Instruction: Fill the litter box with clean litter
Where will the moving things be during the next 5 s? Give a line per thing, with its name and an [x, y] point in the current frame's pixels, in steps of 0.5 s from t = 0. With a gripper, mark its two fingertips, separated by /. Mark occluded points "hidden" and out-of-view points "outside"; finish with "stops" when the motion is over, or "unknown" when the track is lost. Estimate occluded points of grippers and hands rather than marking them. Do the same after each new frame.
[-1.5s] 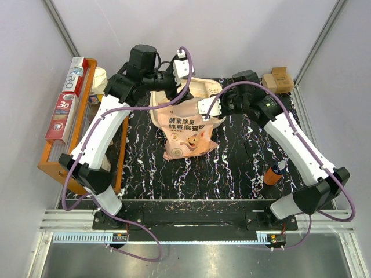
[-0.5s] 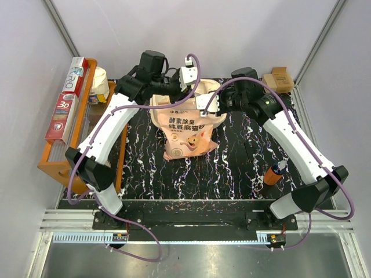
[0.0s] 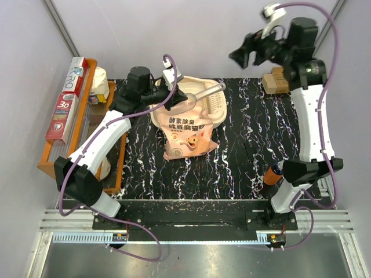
clear plastic scoop: [195, 99] [200, 92] [204, 85] [205, 85] [207, 86] [220, 87] [222, 92] [217, 98] [214, 105] hidden hidden
robot's left gripper: [187, 97]/[187, 97] [194, 83]/[194, 83] [201, 80]/[201, 81] [203, 80]/[203, 80] [204, 80]/[205, 80] [179, 89]/[185, 103] [181, 108]/[183, 114] [179, 115]/[179, 115] [178, 117]/[178, 117] stops
robot's right gripper: [229, 56]/[244, 47] [219, 68]/[225, 71] [218, 71]/[222, 74] [217, 73]/[220, 75] [218, 76]/[219, 76] [230, 77]/[233, 77] [231, 84]/[233, 83] [222, 83]/[224, 82] [218, 98]/[221, 98] [207, 105]/[210, 104] [210, 119]/[213, 118]

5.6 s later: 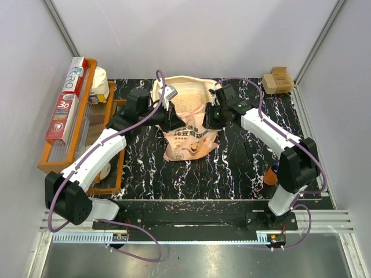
pink cat litter bag: [191, 136] [181, 140] [177, 142] stops
clear plastic scoop: hidden hidden hidden [201, 122] [205, 120] [209, 115] [211, 103] [212, 91] [210, 86] [207, 87] [205, 87]
robot's left gripper: [186, 124]/[186, 124] [185, 127]/[185, 127] [177, 132]/[177, 132] [172, 131]/[172, 131] [171, 131]/[171, 131] [171, 129]/[171, 130] [171, 127]/[172, 128] [171, 127]/[171, 128] [170, 128]/[171, 128] [169, 131]/[169, 132] [169, 132]/[169, 132]
robot's right gripper: [202, 129]/[205, 129] [190, 133]/[192, 134] [196, 125]/[197, 126] [208, 114]/[209, 117] [214, 111]/[214, 114] [222, 109]/[222, 112] [224, 101]/[224, 104] [226, 84]/[225, 87] [208, 82]/[209, 84] [197, 82]/[199, 83] [207, 81]/[210, 81]

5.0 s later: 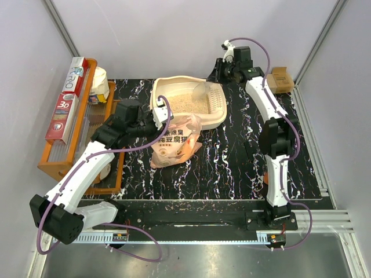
clear plastic scoop: [205, 87] [206, 81] [211, 82] [206, 101] [196, 117] [195, 118] [194, 118] [192, 118] hidden hidden [195, 126]
robot's left gripper: [169, 132]/[169, 132] [170, 125]/[173, 132] [171, 123]/[171, 123] [162, 126]/[163, 126] [162, 127]/[162, 127] [170, 118]/[172, 123] [171, 121]/[171, 122] [171, 123]/[172, 123] [174, 125]/[174, 125] [174, 127]/[174, 128] [170, 127]/[170, 128]
robot's right gripper: [208, 81]/[210, 81] [210, 73]/[213, 72] [216, 73]/[218, 72] [214, 89]/[216, 88] [197, 109]/[199, 107] [194, 111]/[196, 110] [194, 112]/[197, 111] [189, 126]/[191, 125] [184, 134]/[186, 134] [187, 131]/[189, 133] [202, 120]/[203, 122]

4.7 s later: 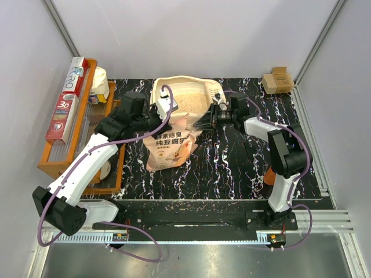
clear plastic scoop: [191, 129] [198, 123] [201, 121] [203, 119] [205, 115] [207, 107] [204, 96] [200, 88] [199, 87] [198, 87] [203, 93]
robot's left gripper: [172, 127]/[172, 127] [169, 127]/[170, 127] [170, 126]/[170, 127] [171, 125]/[171, 125] [171, 123]/[171, 124] [170, 123]/[170, 123] [170, 123]/[170, 123] [168, 127]/[169, 128] [166, 132]/[166, 133] [166, 133]/[166, 134] [169, 133]/[169, 134]
robot's right gripper: [194, 126]/[196, 128] [207, 115]/[208, 117] [207, 115]/[207, 117] [212, 111]/[212, 114] [216, 106]/[216, 108] [219, 98]/[219, 101] [219, 86]/[219, 89] [205, 80]/[207, 82] [188, 85]/[191, 85] [195, 85]/[198, 84] [209, 79]/[212, 77]

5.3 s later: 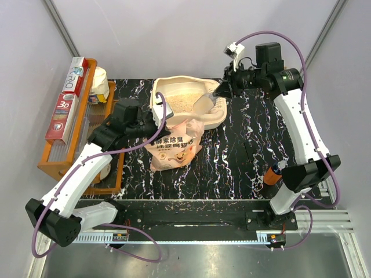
clear plastic scoop: [208, 101] [196, 119] hidden hidden hidden hidden hidden hidden [207, 127] [209, 124] [211, 122]
robot's left gripper: [171, 132]/[171, 132] [170, 132]/[171, 132] [171, 133]/[171, 133] [181, 131]/[181, 132] [184, 132]/[184, 132] [187, 132]/[187, 132] [186, 134]/[186, 134] [182, 134]/[182, 134] [181, 132]/[181, 132] [182, 130]/[182, 131] [181, 126]/[181, 127]
robot's right gripper: [214, 93]/[216, 91] [200, 110]/[202, 107] [190, 118]/[193, 117] [200, 119]/[204, 117] [196, 132]/[199, 131] [191, 137]/[194, 138] [191, 139]/[193, 140] [196, 132]/[197, 133] [210, 122]/[210, 124] [214, 116]/[214, 118] [218, 112]/[218, 115]

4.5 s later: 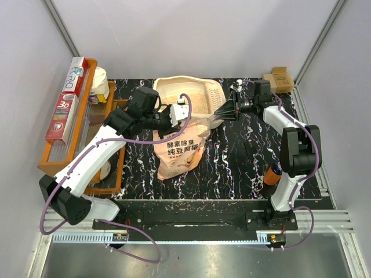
clear plastic scoop: [209, 124] [211, 122] [213, 121] [214, 112] [215, 101] [213, 85] [204, 83] [195, 90] [205, 95] [212, 105] [204, 113]
robot's right gripper: [215, 114]/[215, 117] [218, 113]/[218, 115] [223, 111]/[223, 114] [226, 102]/[226, 104] [227, 92]/[227, 95] [225, 78]/[226, 80] [212, 74]/[215, 76] [196, 87]/[199, 87] [218, 74]/[220, 73] [222, 95]/[223, 93] [208, 109]/[208, 106]

